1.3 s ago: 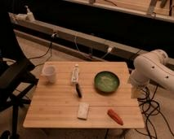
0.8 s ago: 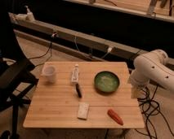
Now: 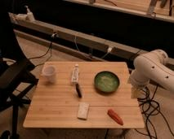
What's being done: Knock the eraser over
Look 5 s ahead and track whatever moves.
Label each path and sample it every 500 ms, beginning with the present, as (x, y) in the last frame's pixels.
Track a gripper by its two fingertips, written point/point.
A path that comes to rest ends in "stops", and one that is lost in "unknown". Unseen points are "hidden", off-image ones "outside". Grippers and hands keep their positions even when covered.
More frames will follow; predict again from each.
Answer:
robot's right gripper: (133, 99)/(129, 83) (133, 99)/(129, 83) (133, 99)/(129, 84) (132, 97)/(129, 86) (133, 97)/(130, 86) (133, 97)/(130, 86) (133, 98)/(130, 86) (132, 98)/(129, 86) (132, 98)/(129, 86) (131, 96)/(129, 89) (115, 94)/(115, 92)

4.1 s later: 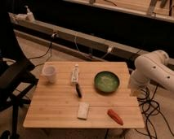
robot's right gripper: (132, 98)/(129, 87) (129, 95)/(128, 90) (112, 94)/(112, 92) (99, 97)/(98, 89) (104, 95)/(101, 84) (96, 96)/(94, 85) (96, 94)/(94, 83) (89, 93)/(87, 82) (88, 89)/(87, 84) (85, 91)/(84, 90) (85, 94)/(84, 88)

